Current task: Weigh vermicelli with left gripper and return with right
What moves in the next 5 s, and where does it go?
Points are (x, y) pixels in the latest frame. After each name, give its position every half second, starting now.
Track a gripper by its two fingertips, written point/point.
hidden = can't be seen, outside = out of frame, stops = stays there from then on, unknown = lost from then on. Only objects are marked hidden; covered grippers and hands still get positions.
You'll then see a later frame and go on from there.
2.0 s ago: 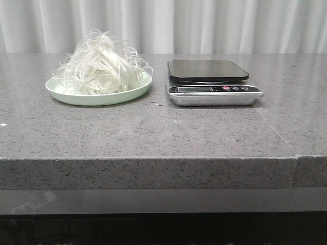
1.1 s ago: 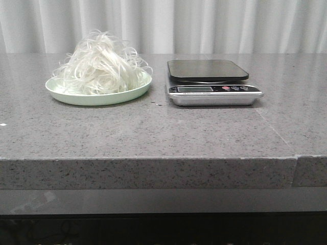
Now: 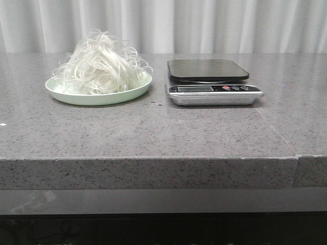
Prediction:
white vermicelli bundle: (101, 67) (101, 67) (101, 67) (101, 68) (103, 63) (108, 48) (124, 25) (175, 40) (211, 50) stops
left gripper: outside outside outside (66, 38)/(101, 40) (87, 42)/(120, 45) (95, 24)/(122, 27) outside outside (190, 22)/(225, 26) outside outside

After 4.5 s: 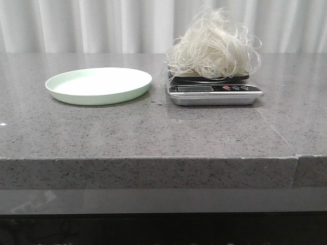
white vermicelli bundle: (213, 48) (213, 48) (213, 48) (213, 48) (213, 48) (211, 51) (177, 16) (112, 21) (99, 68) stops
right gripper: outside outside outside outside (215, 30)/(245, 27) (209, 48)/(229, 41) outside outside (84, 46)/(109, 42) outside outside

